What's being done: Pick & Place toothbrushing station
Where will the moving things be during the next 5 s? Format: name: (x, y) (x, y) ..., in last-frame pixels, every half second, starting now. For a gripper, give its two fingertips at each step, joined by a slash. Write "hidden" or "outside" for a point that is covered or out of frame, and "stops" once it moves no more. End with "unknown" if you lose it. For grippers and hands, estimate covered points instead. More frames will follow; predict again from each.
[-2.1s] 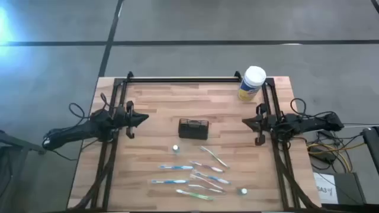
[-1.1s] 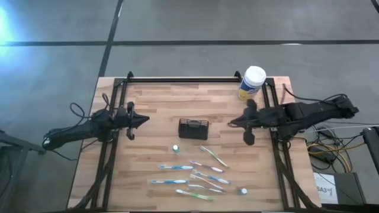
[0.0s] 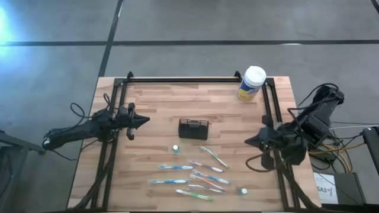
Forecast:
robot's right gripper: (245, 143)/(245, 143) (244, 160)/(244, 160) (241, 168)/(241, 167) (241, 185)/(243, 181) (241, 190)/(245, 183) (240, 192)/(245, 185) (241, 191)/(246, 185) (240, 197)/(246, 191) (240, 198)/(245, 192) (239, 199)/(244, 192) (239, 194)/(244, 188)

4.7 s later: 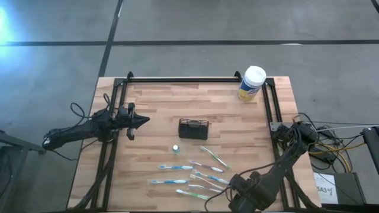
robot's right gripper: (240, 198)/(245, 191) (238, 193)/(243, 186) (238, 194)/(243, 187) (239, 193)/(244, 187) (241, 193)/(244, 188) (238, 190)/(239, 187) (228, 174)/(229, 170) (213, 142)/(214, 139) (208, 121)/(209, 118) (200, 122)/(200, 118) (196, 124)/(196, 121)

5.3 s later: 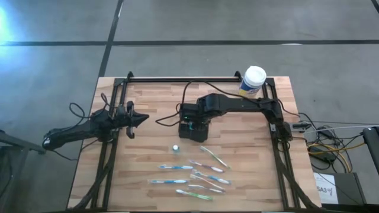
robot's right gripper: (195, 126)/(196, 123) (195, 129)/(195, 126) (194, 131)/(194, 128) (194, 132)/(194, 129) (193, 134)/(194, 131) (191, 132)/(191, 129) (189, 133)/(190, 130) (190, 133)/(190, 129) (189, 133)/(190, 128) (190, 130)/(190, 125) (187, 119)/(188, 114)

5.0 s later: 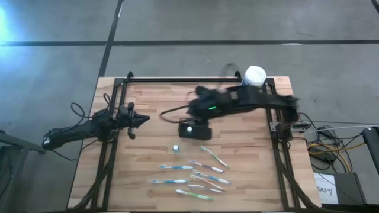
robot's left gripper: (149, 118)/(149, 118) (150, 119)/(150, 119) (149, 118)/(149, 119) (149, 118)/(149, 119) (141, 107)/(141, 108) (165, 112)/(165, 112) (176, 122)/(176, 124) (176, 135)/(177, 143) (176, 142)/(178, 150) stops
robot's right gripper: (187, 119)/(188, 114) (216, 117)/(216, 116) (238, 117)/(238, 117) (242, 121)/(242, 121) (240, 124)/(240, 124) stops

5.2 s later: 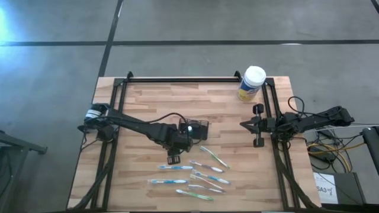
teal toothpaste tube with white cap: hidden hidden (155, 139) (156, 140) (157, 141) (160, 132) (164, 121) (191, 124) (197, 126) stops
robot's left gripper: (178, 144)/(178, 150) (178, 144)/(178, 148) (159, 134)/(159, 139) (147, 135)/(147, 139) (151, 136)/(150, 139) (151, 134)/(150, 138) (158, 117)/(158, 121) (187, 117)/(187, 121) (194, 120)/(194, 124) stops

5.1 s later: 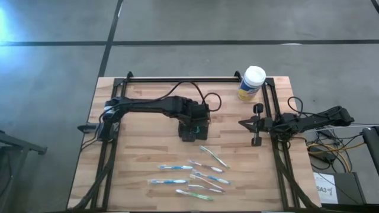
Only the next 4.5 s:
robot's left gripper: (195, 123)/(195, 127) (196, 123)/(196, 127) (197, 125)/(197, 129) (197, 125)/(196, 130) (198, 124)/(197, 131) (190, 118)/(189, 126) (168, 112)/(168, 114) (154, 119)/(154, 120) (149, 128)/(149, 128) (146, 129)/(146, 129)
robot's right gripper: (238, 122)/(238, 122) (238, 122)/(238, 122) (238, 122)/(238, 122) (238, 122)/(238, 122) (238, 122)/(238, 122) (238, 122)/(238, 122) (238, 122)/(238, 122) (238, 122)/(238, 122) (240, 120)/(240, 120) (237, 114)/(237, 114)

